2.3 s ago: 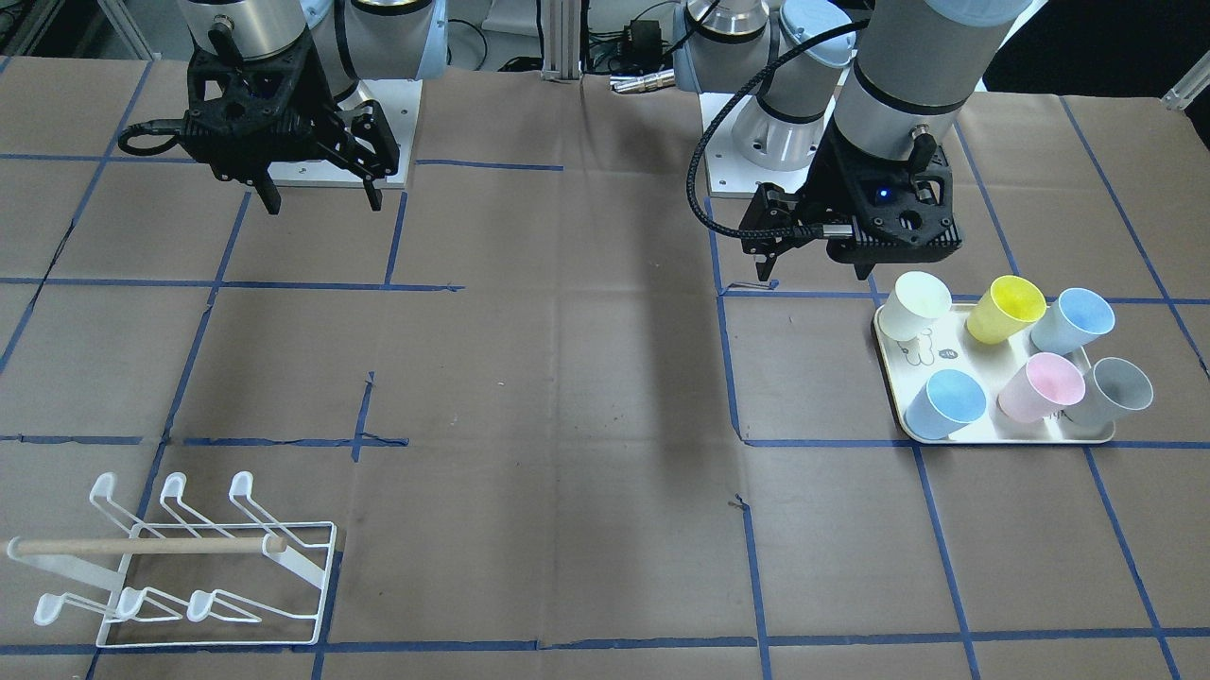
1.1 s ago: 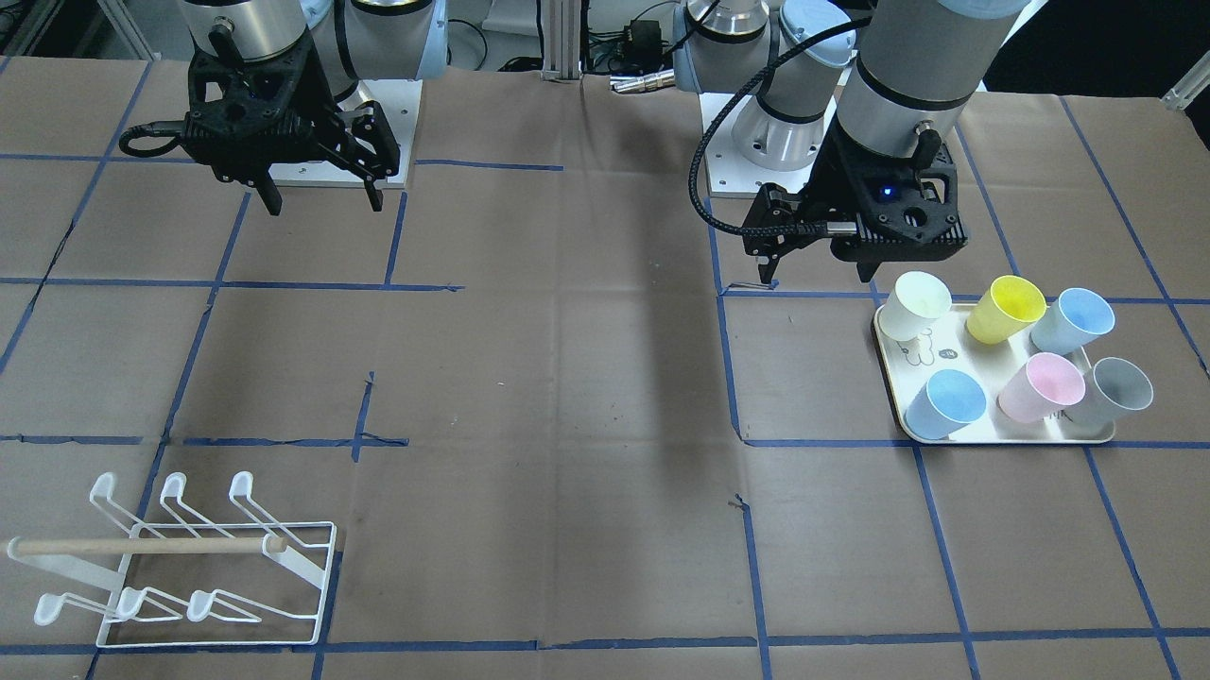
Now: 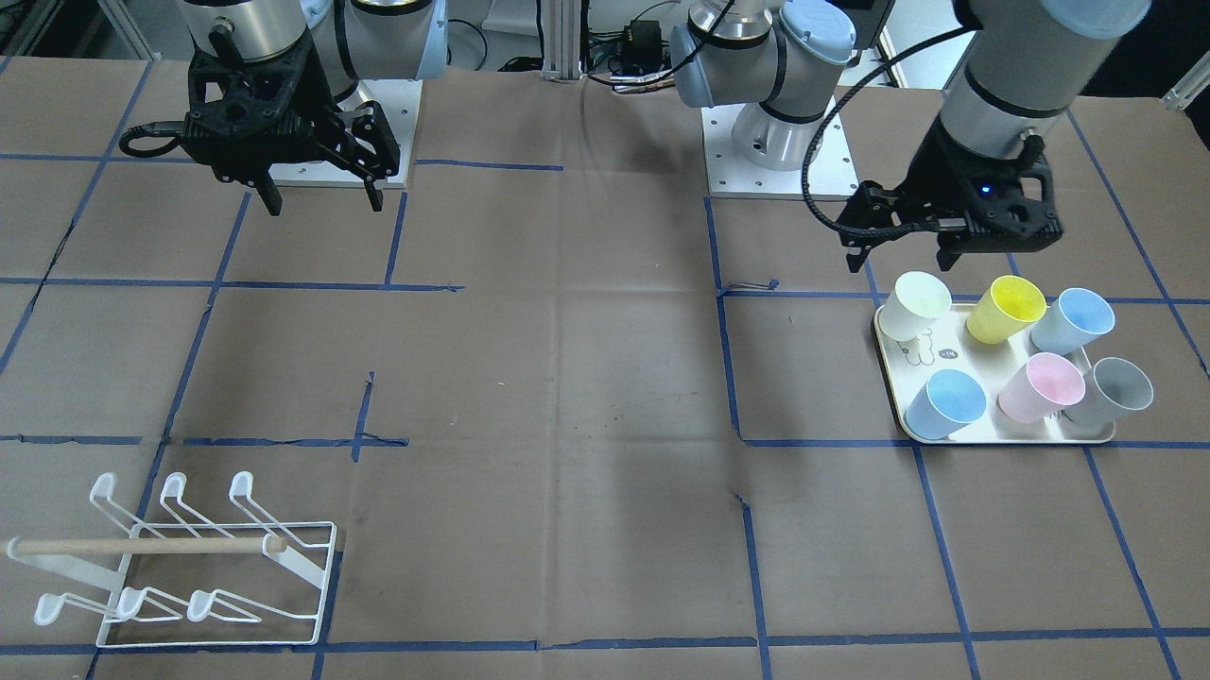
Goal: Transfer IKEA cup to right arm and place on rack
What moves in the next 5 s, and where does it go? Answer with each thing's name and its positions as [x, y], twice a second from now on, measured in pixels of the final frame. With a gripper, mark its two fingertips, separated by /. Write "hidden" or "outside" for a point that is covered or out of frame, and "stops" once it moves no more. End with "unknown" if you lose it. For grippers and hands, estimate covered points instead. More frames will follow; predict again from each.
light blue cup: [945, 404] [945, 404] [945, 404] [945, 404] [945, 404] [947, 404] [949, 403] [951, 402] [988, 388] [1018, 380] [970, 422]
robot's left gripper: [986, 267]/[906, 267] [1035, 283]/[958, 283] [1016, 333]/[944, 334] [981, 378]/[914, 378] [956, 389]/[893, 389] [950, 386]/[888, 387] [945, 389]/[896, 390] [928, 393]/[925, 394] [970, 379]/[967, 379] [1010, 342]/[1008, 342] [976, 371]/[974, 371]
robot's right gripper: [376, 207]/[285, 211] [378, 209]/[286, 213] [379, 210]/[287, 214] [380, 210]/[289, 214] [380, 210]/[289, 214] [381, 211]/[290, 215] [381, 211]/[290, 215] [381, 212]/[290, 216] [380, 221]/[288, 225] [373, 245]/[276, 249] [454, 253]/[364, 281]

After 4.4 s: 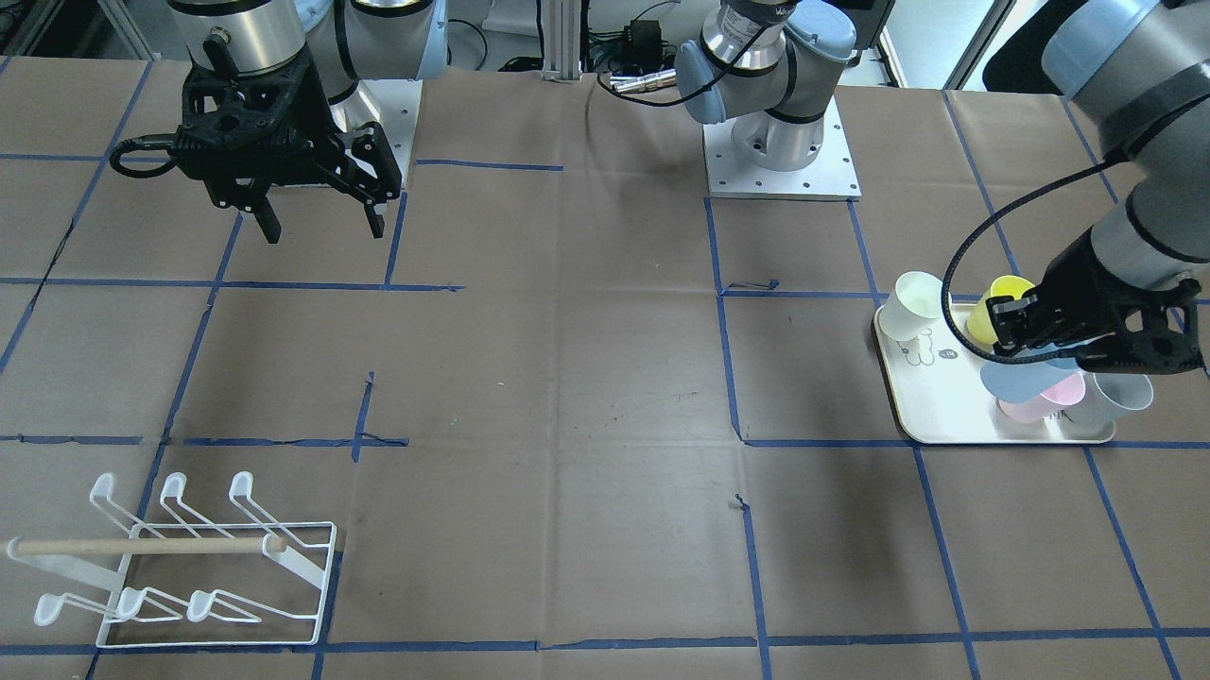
light blue cup: [1025, 374] [977, 416] [929, 458] [821, 456] [690, 436] [643, 440] [596, 444] [569, 446] stops
robot's left gripper: [1009, 345]/[1006, 344] [987, 361]/[984, 361] [885, 440]/[882, 439] [751, 458]/[749, 456] [654, 396]/[652, 394] [577, 400]/[576, 398] [551, 420]/[550, 418] stops
robot's right gripper: [374, 241]/[278, 245] [438, 255]/[346, 279] [483, 259]/[412, 286] [465, 290]/[429, 306] [439, 324]/[440, 337] [430, 367]/[449, 377] [443, 406]/[461, 400] [453, 427]/[468, 415] [488, 432]/[497, 421] [530, 434]/[532, 421] [534, 456]/[536, 442]

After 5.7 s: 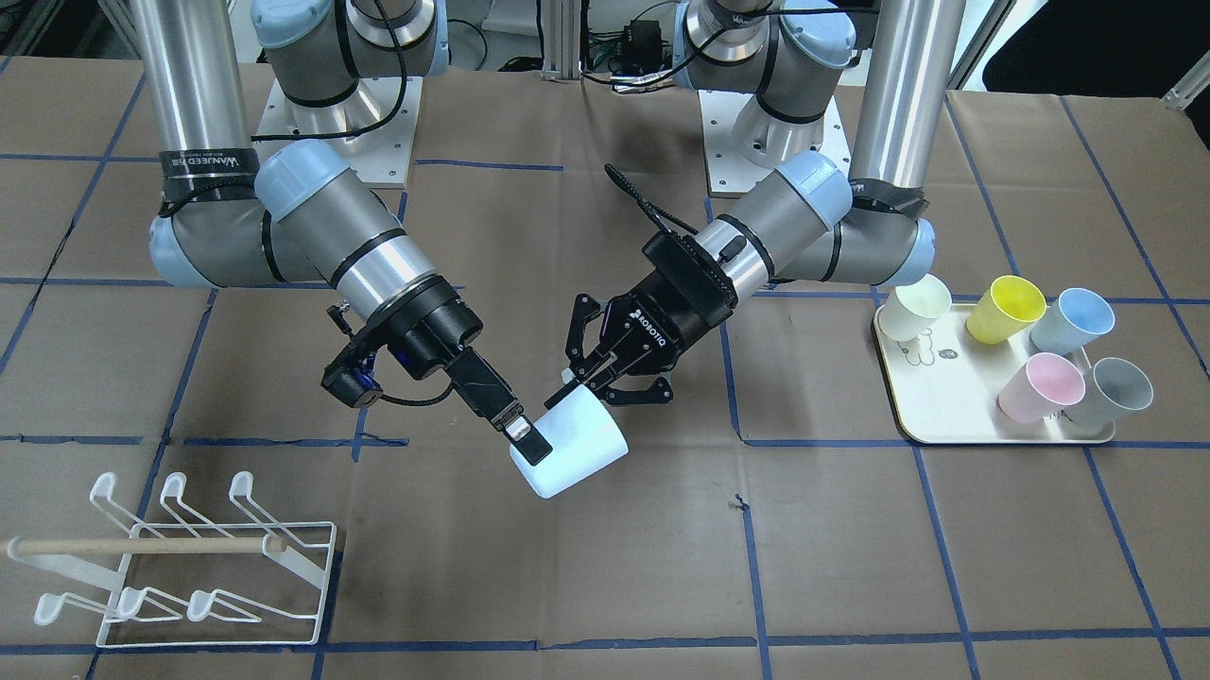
light blue cup: [569, 446] [569, 445] [569, 444] [569, 444] [569, 444] [569, 443] [569, 442] [569, 441] [569, 440] [564, 446] [515, 471]
robot's left gripper: [551, 413]/[549, 411] [551, 413]/[549, 411] [550, 412]/[549, 410] [549, 412]/[548, 410] [550, 412]/[548, 410] [550, 412]/[548, 410] [550, 411]/[548, 409] [562, 424]/[537, 395] [589, 434]/[532, 366] [680, 422]/[614, 353] [790, 426]/[718, 368]
robot's right gripper: [542, 455]/[535, 448] [547, 457]/[539, 449] [554, 460]/[545, 451] [557, 462]/[548, 454] [558, 467]/[548, 458] [558, 471]/[549, 461] [560, 473]/[553, 465] [561, 474]/[554, 466] [561, 474]/[554, 467] [556, 480]/[549, 473] [506, 505]/[480, 513]

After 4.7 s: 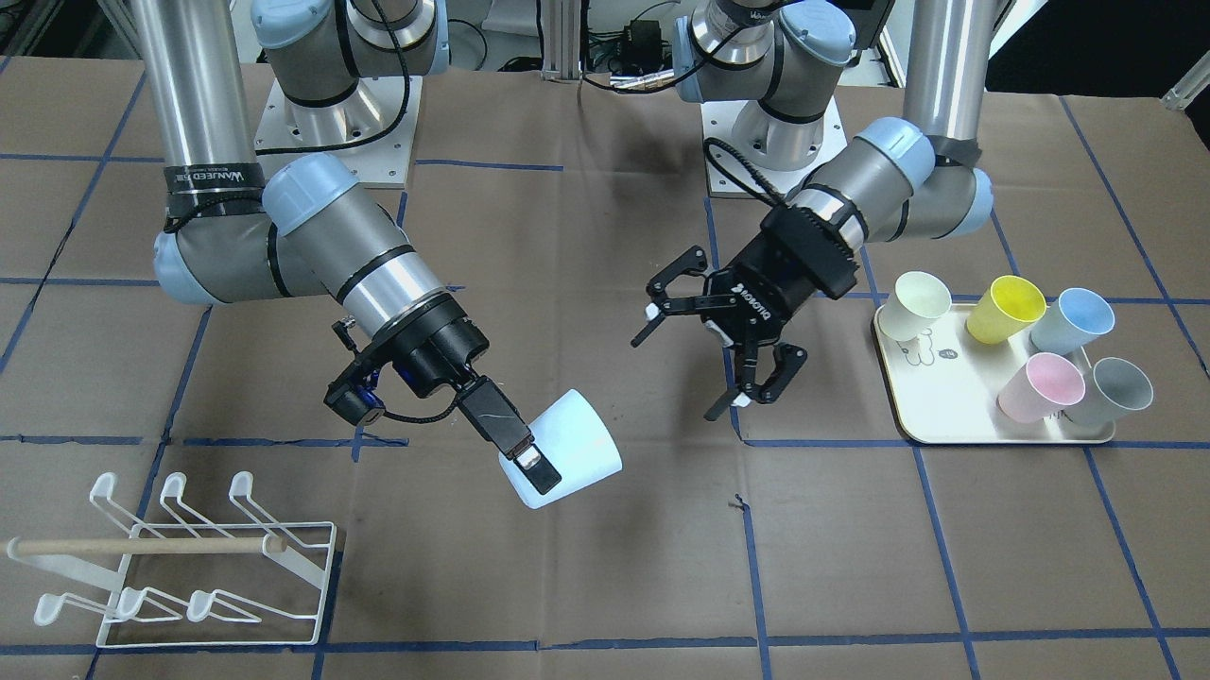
light blue cup: [562, 450] [480, 487] [365, 528] [189, 574] [132, 595] [149, 592] [165, 588] [179, 587] [177, 595] [174, 603] [180, 606]
robot's left gripper: [742, 412]/[674, 347] [821, 449]/[746, 401] [853, 468]/[773, 446] [830, 388]/[745, 382] [867, 286]/[778, 286] [878, 268]/[788, 268] [940, 261]/[856, 266] [978, 237]/[905, 239] [990, 230]/[924, 231] [973, 256]/[909, 254] [938, 279]/[877, 279]
robot's right gripper: [538, 491]/[528, 487] [468, 518]/[430, 534] [343, 537]/[277, 561] [205, 577]/[121, 594] [149, 605]/[68, 616] [164, 608]/[87, 618] [186, 604]/[112, 614] [196, 605]/[124, 615] [191, 614]/[117, 624] [191, 623]/[118, 633] [202, 628]/[129, 639]

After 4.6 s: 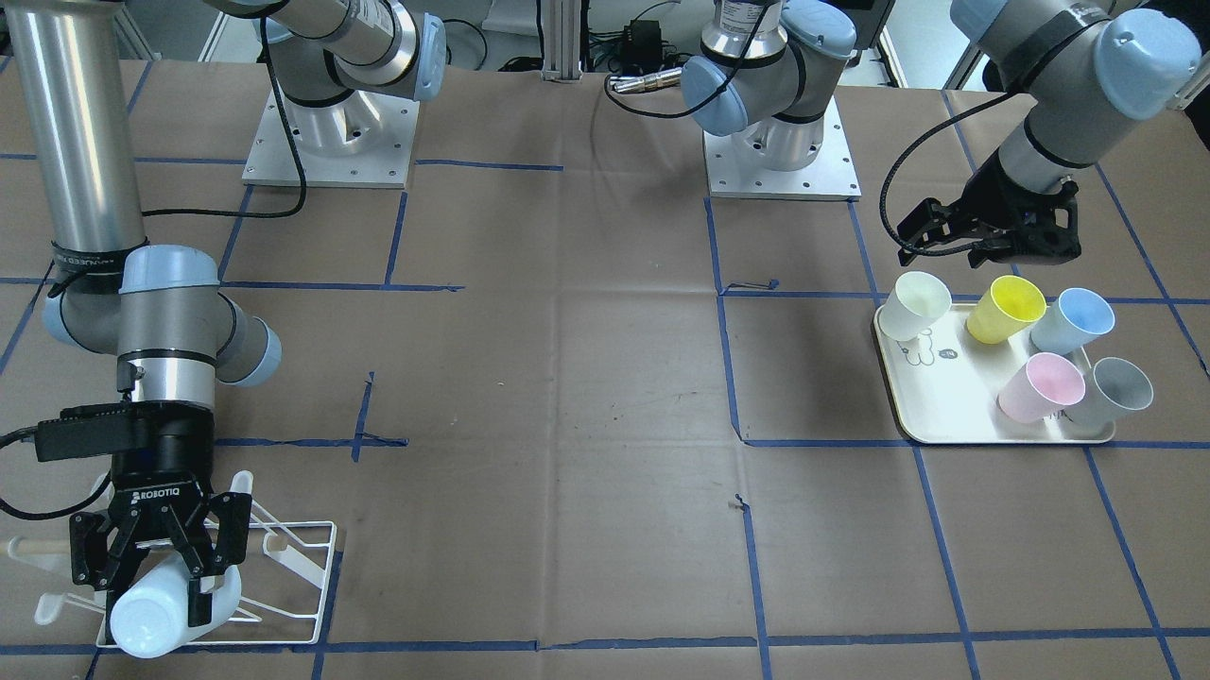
light blue cup: [174, 604] [181, 607] [188, 610] [195, 616] [203, 622] stops
white cup: [915, 306] [915, 306] [915, 306] [915, 308] [915, 309] [920, 312] [930, 315] [999, 302] [1068, 289] [996, 378] [912, 451]
robot's left gripper: [968, 260]/[904, 259] [935, 280]/[874, 280] [926, 296]/[867, 295] [915, 299]/[858, 297] [913, 308]/[863, 306] [893, 312]/[881, 312] [909, 312]/[906, 312] [979, 293]/[976, 293] [1031, 272]/[1027, 272] [992, 355]/[988, 354] [891, 422]/[887, 420]
robot's right gripper: [192, 624]/[119, 634] [203, 628]/[130, 639] [203, 628]/[130, 639] [216, 616]/[114, 632] [215, 617]/[113, 632] [202, 621]/[95, 637] [187, 623]/[73, 642] [203, 596]/[81, 620] [290, 520]/[191, 549] [383, 455]/[330, 482] [393, 410]/[388, 441]

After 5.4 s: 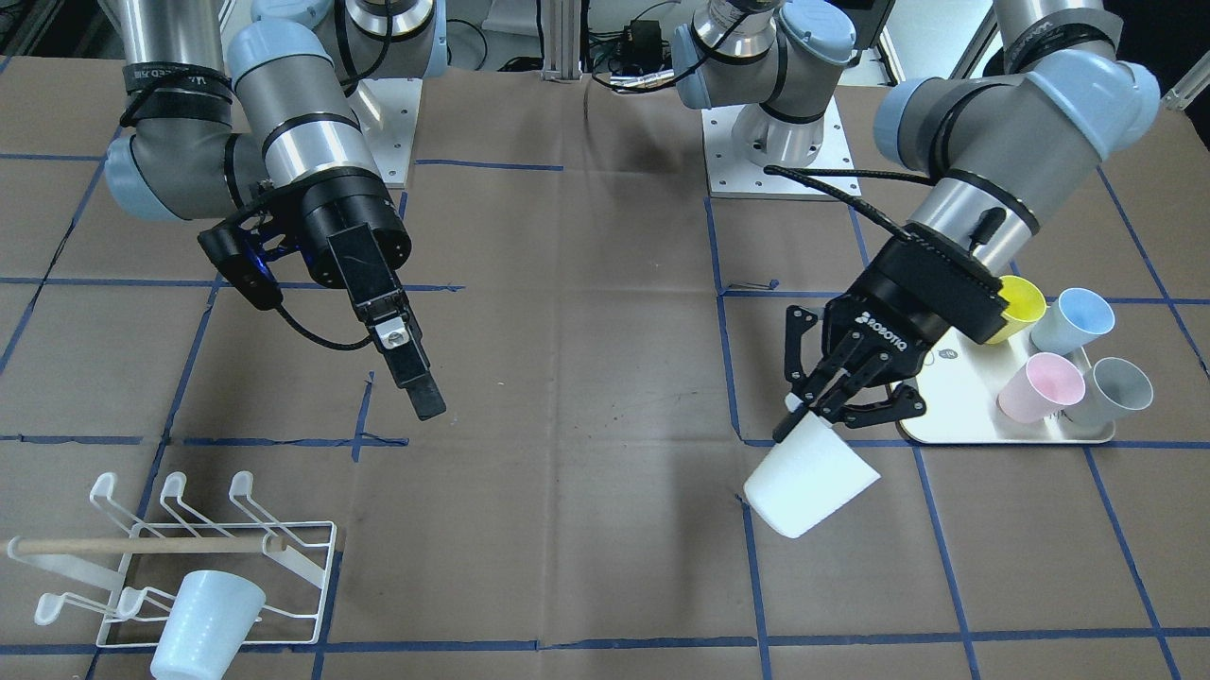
white cup: [811, 478] [733, 474] [654, 470] [611, 457] [597, 448] stops
robot's left gripper: [787, 443]/[784, 440] [657, 452]/[654, 449] [616, 437]/[613, 434] [592, 427]/[590, 424] [573, 415]/[571, 412] stops
robot's right gripper: [409, 384]/[427, 415] [470, 367]/[490, 389] [469, 389]/[505, 389] [483, 422]/[510, 409] [512, 431]/[524, 419] [529, 449]/[537, 435] [549, 453]/[554, 438] [567, 460]/[568, 444] [570, 463]/[571, 447] [580, 467]/[579, 449] [588, 470]/[586, 453]

